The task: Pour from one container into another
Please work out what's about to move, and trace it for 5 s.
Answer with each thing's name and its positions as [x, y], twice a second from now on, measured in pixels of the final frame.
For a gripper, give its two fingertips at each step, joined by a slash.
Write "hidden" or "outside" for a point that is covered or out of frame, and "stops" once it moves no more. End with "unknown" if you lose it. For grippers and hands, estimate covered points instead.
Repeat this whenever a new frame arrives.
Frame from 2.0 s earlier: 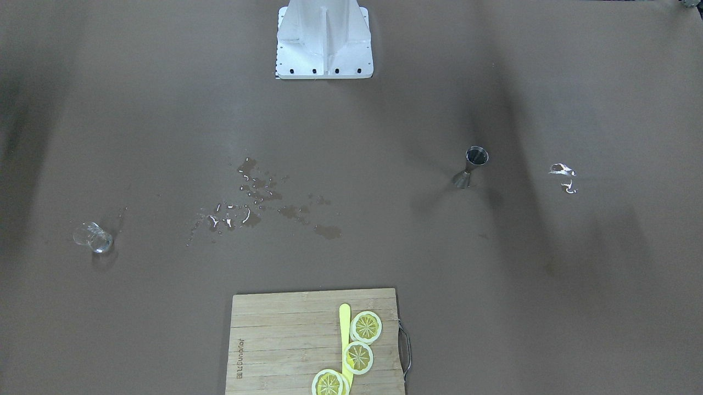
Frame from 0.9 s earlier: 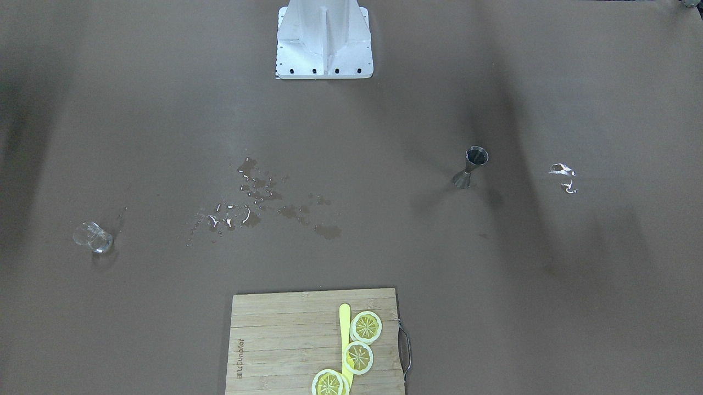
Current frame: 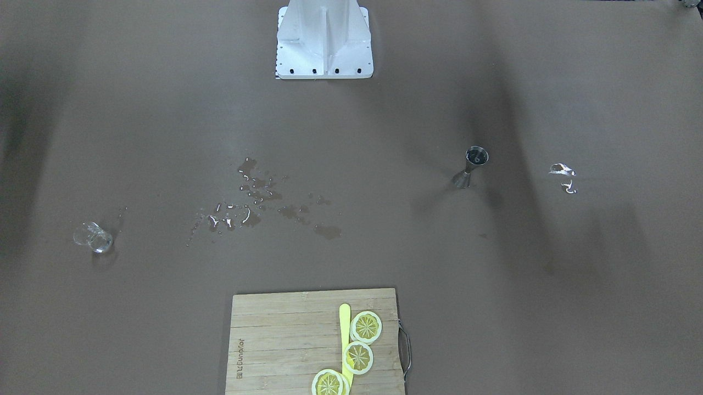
robot's left gripper: outside outside outside outside outside outside outside/[692, 89] [669, 73]/[636, 82] [607, 81]/[577, 90] [567, 84]/[535, 92] [528, 81]/[494, 87]
robot's right gripper: outside outside outside outside outside outside outside outside outside [14, 168]/outside [41, 191]/[15, 230]

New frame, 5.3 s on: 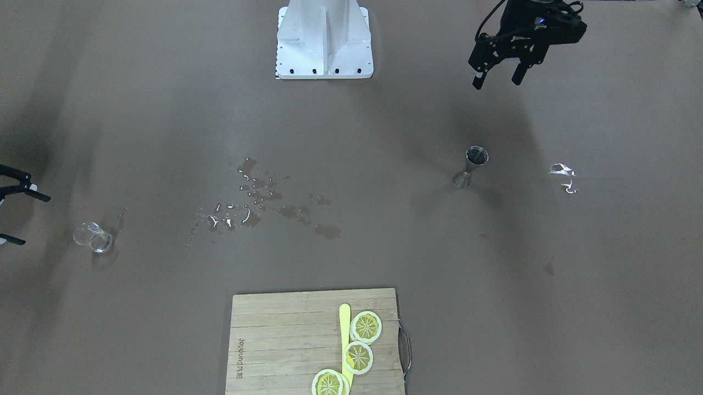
robot's left gripper: [514, 85]/[478, 89] [495, 99]/[457, 98] [497, 109]/[458, 108] [505, 124]/[467, 124] [502, 134]/[466, 134] [495, 141]/[459, 141] [490, 150]/[456, 152] [484, 159]/[450, 160] [491, 163]/[457, 166] [486, 168]/[454, 171] [483, 174]/[457, 176]
robot's right gripper: [48, 202]/[25, 241] [52, 207]/[32, 247] [52, 207]/[32, 248] [53, 200]/[34, 241] [52, 195]/[35, 235] [52, 196]/[37, 236] [62, 199]/[50, 238] [68, 206]/[56, 245] [75, 216]/[63, 255] [87, 221]/[74, 260] [93, 221]/[82, 259]

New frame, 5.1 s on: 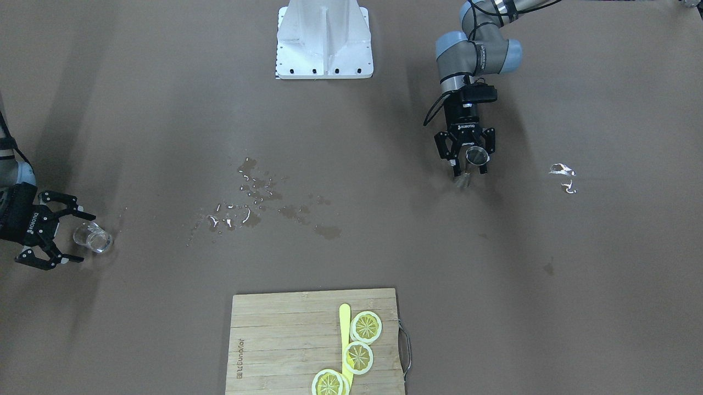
steel jigger: [470, 167] [471, 167] [472, 167] [475, 167] [477, 168] [479, 167] [457, 165] [412, 161] [382, 161] [370, 160] [358, 156]
clear glass measuring cup: [94, 237] [94, 237] [94, 237] [94, 237] [93, 237] [93, 236] [93, 235] [93, 234] [87, 235] [89, 230] [98, 221]
robot's left gripper: [483, 174]/[458, 177] [481, 177]/[463, 179] [478, 178]/[465, 179] [477, 179]/[468, 180] [477, 177]/[469, 178] [485, 180]/[476, 181] [465, 179]/[456, 180] [412, 175]/[402, 175] [385, 173]/[374, 172] [372, 177]/[362, 175] [360, 175]/[350, 173]
robot's right gripper: [94, 221]/[82, 259] [97, 220]/[86, 258] [101, 221]/[90, 258] [103, 223]/[94, 257] [105, 226]/[96, 255] [106, 228]/[98, 253] [106, 230]/[100, 251] [108, 229]/[102, 250] [105, 231]/[96, 254] [106, 227]/[94, 252] [114, 216]/[100, 243]

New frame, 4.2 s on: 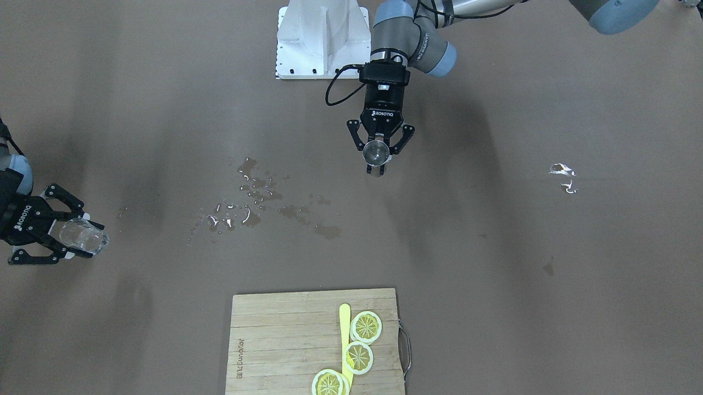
steel jigger: [377, 162] [365, 159] [354, 155] [340, 153] [324, 153] [315, 153] [317, 155] [319, 158] stops
clear glass measuring cup: [83, 236] [92, 226] [102, 217] [113, 215] [126, 216] [139, 217] [153, 216] [167, 215] [189, 192] [213, 162] [235, 149]
robot's left gripper: [380, 175]/[370, 174] [366, 176]/[356, 175] [358, 173]/[348, 171] [337, 172]/[328, 169] [321, 174]/[313, 170] [314, 172]/[306, 167] [315, 173]/[307, 168] [317, 177]/[309, 172] [321, 179]/[312, 174] stops
robot's right gripper: [103, 231]/[93, 255] [110, 223]/[97, 249] [119, 213]/[104, 240] [135, 205]/[120, 232] [138, 212]/[124, 239] [156, 216]/[144, 242] [164, 219]/[153, 244] [176, 217]/[166, 241] [196, 195]/[187, 218] [217, 163]/[208, 185] [236, 147]/[229, 168]

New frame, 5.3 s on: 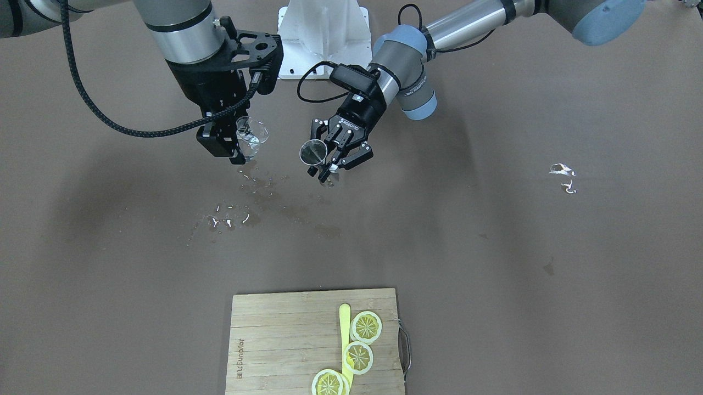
clear glass measuring cup: [250, 139] [260, 139] [269, 139] [276, 138] [278, 136] [281, 134] [282, 132] [282, 132] [282, 131] [278, 126] [275, 125]
robot's right gripper: [247, 141]/[241, 162] [255, 143]/[250, 164] [264, 142]/[260, 163] [264, 142]/[260, 162] [262, 132]/[258, 153] [261, 127]/[257, 149] [274, 131]/[270, 152] [275, 130]/[272, 152] [273, 127]/[269, 149] [270, 122]/[266, 144] [265, 118]/[260, 140]

